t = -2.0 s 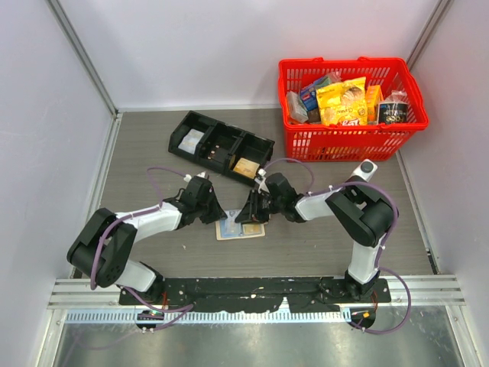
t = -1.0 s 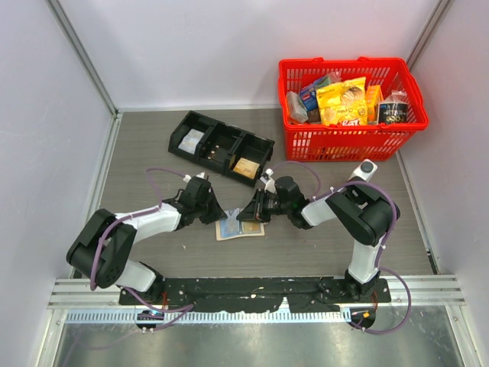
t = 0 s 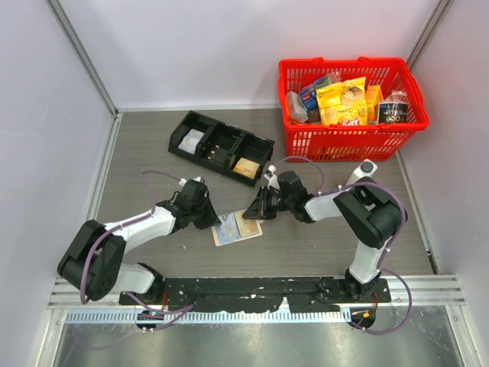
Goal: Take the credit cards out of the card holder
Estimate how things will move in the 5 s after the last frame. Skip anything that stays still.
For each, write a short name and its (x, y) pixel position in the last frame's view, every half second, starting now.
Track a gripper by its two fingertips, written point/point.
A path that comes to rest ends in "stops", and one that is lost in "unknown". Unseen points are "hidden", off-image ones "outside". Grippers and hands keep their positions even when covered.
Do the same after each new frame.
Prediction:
robot's left gripper: (219, 222)/(220, 222) (210, 227)/(214, 226) (212, 229)/(212, 228) (213, 228)/(213, 228) (212, 228)/(212, 228) (212, 229)/(212, 229) (213, 226)/(213, 226) (213, 225)/(213, 225) (212, 225)/(212, 225) (208, 225)/(209, 225) (217, 209)/(223, 207)
robot's right gripper: (243, 216)/(244, 217) (233, 216)/(237, 217) (230, 223)/(234, 224) (227, 222)/(230, 223) (226, 224)/(231, 224) (226, 225)/(228, 225) (218, 228)/(219, 228) (218, 229)/(222, 229) (227, 226)/(228, 227) (230, 221)/(230, 222) (229, 221)/(230, 221)

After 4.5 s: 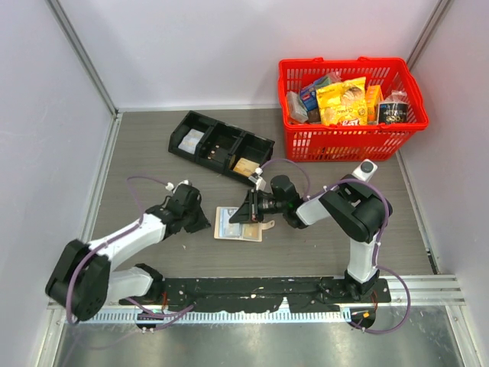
robot's left gripper: (207, 224)/(209, 223) (218, 210)/(224, 208) (220, 214)/(224, 212) (222, 214)/(226, 212) (222, 211)/(223, 210) (221, 210)/(221, 210) (219, 211)/(219, 211) (216, 215)/(216, 215) (219, 212)/(222, 210) (227, 213)/(228, 212) (227, 219)/(227, 219)

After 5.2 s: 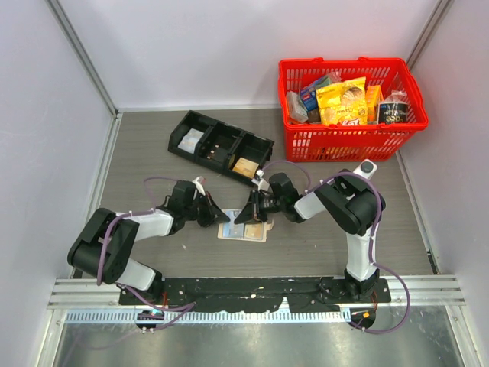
white credit card: (236, 223) (236, 223) (237, 223) (241, 220) (250, 208) (259, 195) (258, 181) (257, 167) (250, 166) (250, 180) (249, 189)
robot's left gripper: (229, 219)/(229, 219) (228, 220)/(228, 220) (229, 219)/(229, 219) (229, 219)/(229, 219) (228, 218)/(228, 218) (215, 203)/(230, 198) (226, 179)/(238, 174) (245, 176)/(251, 174) (247, 173)/(247, 173) (241, 184)/(241, 184) (239, 198)/(239, 198)
robot's right gripper: (235, 223)/(235, 223) (235, 223)/(235, 223) (235, 222)/(237, 223) (241, 222)/(241, 222) (252, 222)/(252, 222) (260, 196)/(261, 196) (264, 168)/(264, 168) (259, 166)/(259, 166) (256, 173)/(259, 174) (267, 173)/(275, 167) (262, 186)/(263, 179)

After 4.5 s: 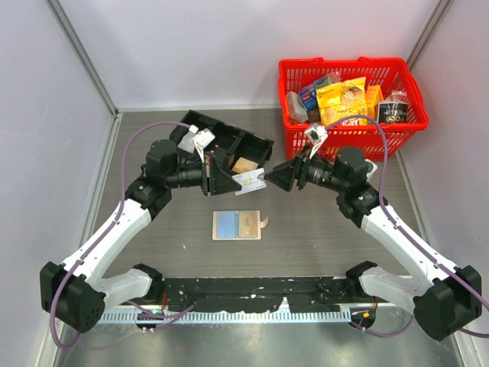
white credit card: (250, 181) (249, 190) (248, 194) (246, 177) (243, 163) (241, 160) (241, 162) (239, 161) (228, 153) (190, 130) (191, 136)
robot's left gripper: (241, 186)/(241, 186) (239, 198)/(239, 198) (240, 198)/(240, 198) (222, 177)/(232, 182) (223, 169)/(229, 165) (226, 166)/(230, 163) (230, 168)/(234, 165) (234, 165)/(234, 165) (223, 155)/(223, 155) (185, 127)/(185, 127) (185, 134)/(185, 134)
robot's right gripper: (266, 175)/(273, 168) (261, 187)/(263, 180) (259, 190)/(260, 189) (259, 174)/(259, 174) (254, 166)/(254, 166) (256, 163)/(256, 163) (253, 165)/(253, 165) (249, 167)/(249, 167) (248, 168)/(251, 170) (261, 172)/(271, 173) (268, 178)/(280, 178)

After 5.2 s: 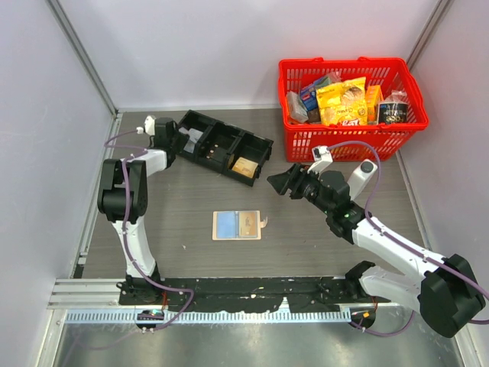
robot's left gripper: (186, 136)/(186, 136) (180, 146)/(185, 137) (191, 156)/(204, 148) (229, 211)/(238, 209) (232, 224)/(239, 223) (226, 227)/(233, 225) (227, 227)/(233, 226) (226, 227)/(232, 226) (217, 223)/(222, 221) (208, 221)/(213, 218) (220, 222)/(227, 219)
robot's right gripper: (269, 178)/(281, 178) (271, 177)/(284, 178) (250, 195)/(263, 193) (248, 214)/(257, 212) (250, 220)/(256, 219) (249, 223)/(256, 222) (243, 220)/(248, 219) (241, 220)/(247, 219) (226, 221)/(233, 219) (229, 223)/(238, 221) (243, 216)/(253, 214)

